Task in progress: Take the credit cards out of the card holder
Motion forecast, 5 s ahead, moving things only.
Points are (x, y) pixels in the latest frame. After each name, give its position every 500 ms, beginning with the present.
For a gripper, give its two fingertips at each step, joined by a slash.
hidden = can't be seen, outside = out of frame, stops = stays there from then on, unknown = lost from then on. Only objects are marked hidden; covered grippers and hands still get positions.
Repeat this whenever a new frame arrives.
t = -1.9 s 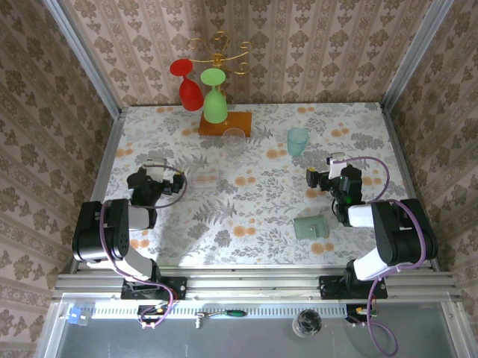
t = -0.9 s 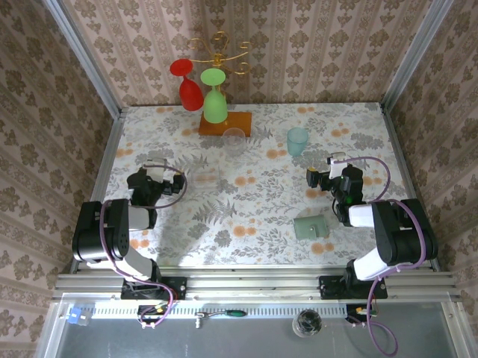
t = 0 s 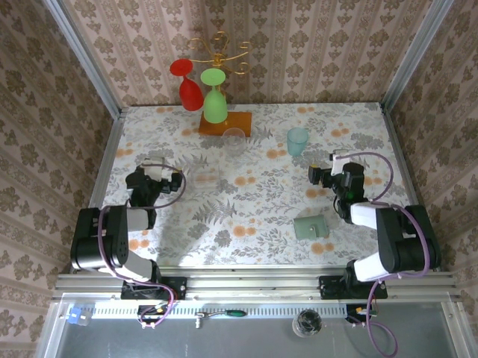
clear plastic tray: (204, 179) (204, 179) (204, 179) (205, 179) (212, 177) (229, 175) (239, 174) (243, 173) (252, 172) (258, 172) (261, 171)
robot's left gripper: (152, 164)/(177, 169) (147, 156)/(174, 158) (167, 167)/(188, 162) (187, 177)/(202, 169) (199, 177)/(212, 170) (215, 175)/(228, 169) (222, 174)/(235, 169) (227, 172)/(240, 167) (238, 167)/(251, 163) (244, 170)/(256, 165) (247, 167)/(259, 161)
robot's right gripper: (314, 165)/(339, 162) (316, 157)/(341, 156) (295, 164)/(316, 166) (266, 173)/(284, 176) (255, 175)/(270, 179) (252, 175)/(266, 178) (247, 170)/(259, 172) (245, 172)/(255, 174) (256, 170)/(266, 172) (262, 166)/(273, 169) (265, 167)/(275, 170)

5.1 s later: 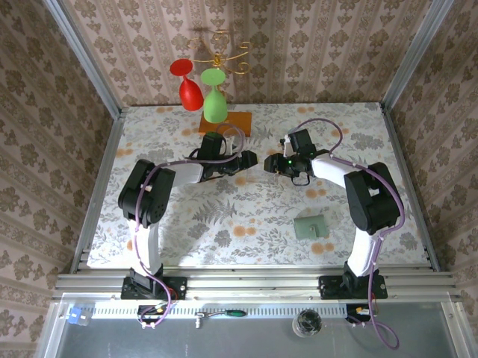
robot's left gripper: (247, 167)/(259, 161) (247, 167)/(259, 161) (247, 167)/(259, 162) (248, 168)/(258, 163) (244, 167)/(254, 161) (234, 156)/(245, 151) (229, 157)/(241, 153) (228, 163)/(240, 158) stops
robot's right gripper: (265, 167)/(276, 170) (266, 167)/(276, 169) (266, 166)/(276, 168) (266, 165)/(276, 167) (266, 165)/(277, 168) (275, 164)/(291, 170) (294, 191)/(308, 209) (316, 210)/(323, 232) (317, 215)/(323, 238) stops

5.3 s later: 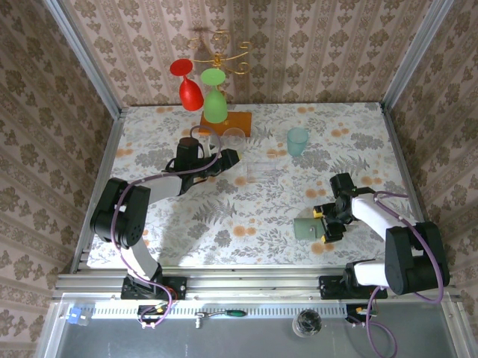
green card holder: (311, 228) (300, 221) (285, 214) (285, 214) (285, 215) (287, 216) (270, 212) (259, 216) stops
robot's left gripper: (230, 163)/(241, 157) (228, 167)/(238, 161) (218, 170)/(228, 164) (210, 175)/(223, 169) (213, 175)/(226, 169) (214, 174)/(226, 168) (209, 181)/(221, 174) (209, 191)/(222, 184) (215, 198)/(228, 189) (231, 201)/(235, 198) (242, 206)/(242, 206)
robot's right gripper: (317, 218)/(323, 237) (305, 208)/(314, 224) (266, 198)/(280, 207) (273, 203)/(291, 212) (277, 206)/(299, 221) (279, 211)/(296, 223) (263, 207)/(281, 216) (246, 218)/(265, 218) (244, 220)/(267, 219) (245, 213)/(266, 211) (252, 214)/(262, 213)

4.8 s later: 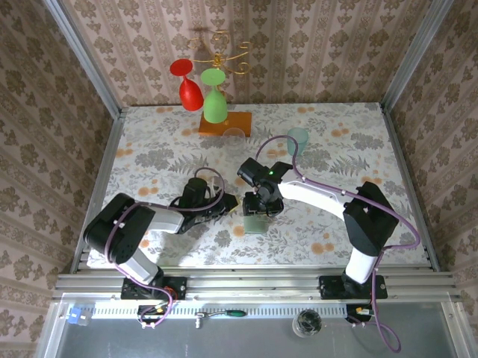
robot's left gripper: (240, 202)/(240, 202) (244, 206)/(244, 206) (244, 208)/(244, 208) (248, 212)/(248, 212) (253, 211)/(253, 211) (254, 212)/(254, 212) stops
robot's right gripper: (250, 213)/(263, 213) (254, 216)/(263, 215) (256, 217)/(264, 217) (258, 218)/(261, 217) (260, 217)/(260, 217) (263, 216)/(263, 216) (266, 213)/(266, 213) (279, 211)/(279, 211) (259, 212)/(265, 211) (260, 215)/(266, 213) (265, 213)/(265, 213)

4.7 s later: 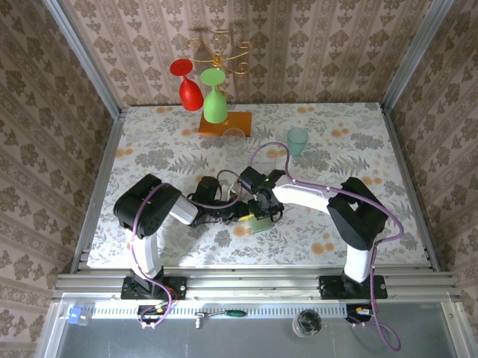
green card holder: (260, 216) (260, 216) (260, 216) (260, 216) (259, 216) (259, 216) (257, 217) (256, 215) (254, 212) (253, 209) (252, 201)
robot's left gripper: (253, 214)/(253, 214) (253, 215)/(253, 215) (253, 215)/(253, 215) (252, 213)/(252, 213) (254, 199)/(254, 198) (250, 194)/(252, 194) (223, 167)/(230, 166) (192, 149)/(202, 145) (177, 143)/(199, 143) (173, 139)/(193, 137) (178, 140)/(197, 140)
robot's right gripper: (262, 214)/(266, 212) (265, 212)/(265, 212) (272, 209)/(272, 209) (273, 208)/(279, 209) (269, 206)/(276, 207) (270, 211)/(273, 211) (268, 214)/(272, 214) (266, 214)/(269, 214) (265, 212)/(265, 212) (264, 205)/(265, 205) (270, 189)/(271, 189)

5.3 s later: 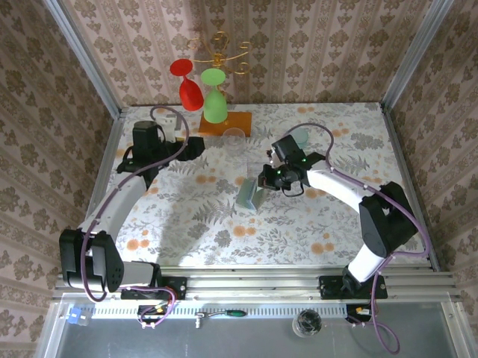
green card holder: (251, 195) (238, 201) (251, 206) (255, 207) (252, 208) (254, 212) stops
robot's left gripper: (185, 140)/(203, 141) (199, 148)/(215, 149) (219, 174)/(228, 174) (234, 196)/(234, 196) (232, 208)/(232, 208) (234, 212)/(234, 212) stops
robot's right gripper: (259, 185)/(260, 185) (249, 187)/(250, 187) (277, 200)/(278, 200) (282, 205)/(282, 205) (277, 206)/(278, 206) (280, 211)/(281, 211) (285, 211)/(286, 211) (287, 210)/(290, 210) (291, 210)/(297, 210) stops

